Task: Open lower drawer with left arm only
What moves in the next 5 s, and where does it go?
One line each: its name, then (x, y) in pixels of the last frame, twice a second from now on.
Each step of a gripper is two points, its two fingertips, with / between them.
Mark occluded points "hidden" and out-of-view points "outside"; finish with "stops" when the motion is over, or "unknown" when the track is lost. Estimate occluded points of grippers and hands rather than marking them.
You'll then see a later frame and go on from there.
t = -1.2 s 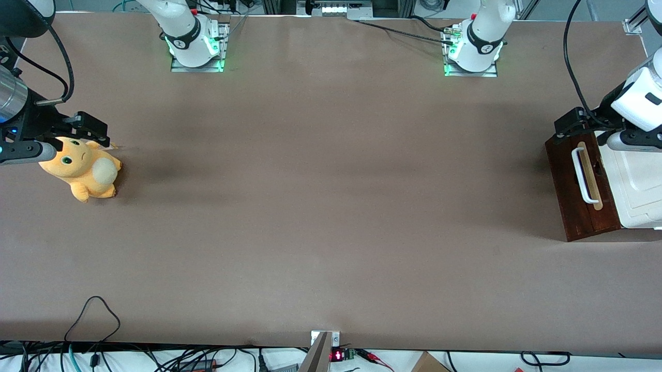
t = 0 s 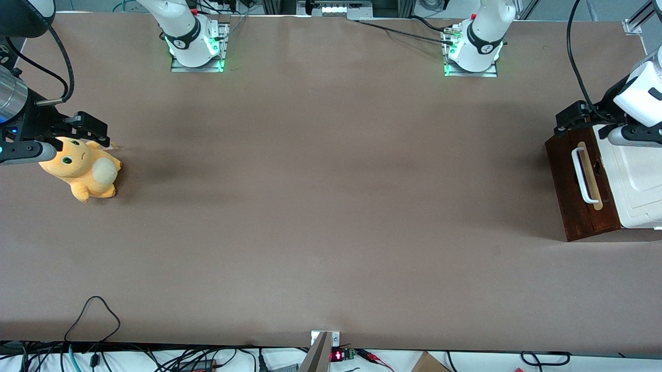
gripper: (557, 134)/(598, 136) (556, 133)/(598, 136) (569, 139)/(618, 139) (562, 153)/(608, 144) (564, 163)/(598, 153) (553, 171)/(580, 163) (573, 177)/(598, 170) (580, 179)/(601, 171) (577, 180)/(594, 174) (584, 179)/(592, 176) (585, 178)/(594, 175)

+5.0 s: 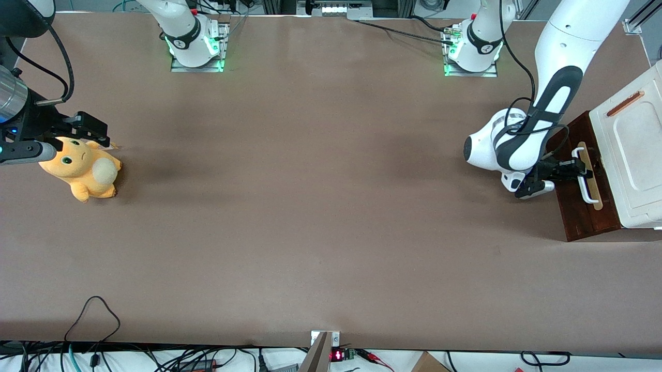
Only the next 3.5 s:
dark wooden drawer with white handle: (617, 175) (616, 175) (596, 176) (579, 177) stops
gripper: (585, 178)/(594, 175) (587, 177)/(592, 176) (568, 180)/(573, 179) (545, 183)/(549, 181) (524, 184)/(546, 177) (504, 177)/(540, 170) (516, 151)/(558, 146) (543, 138)/(585, 140)

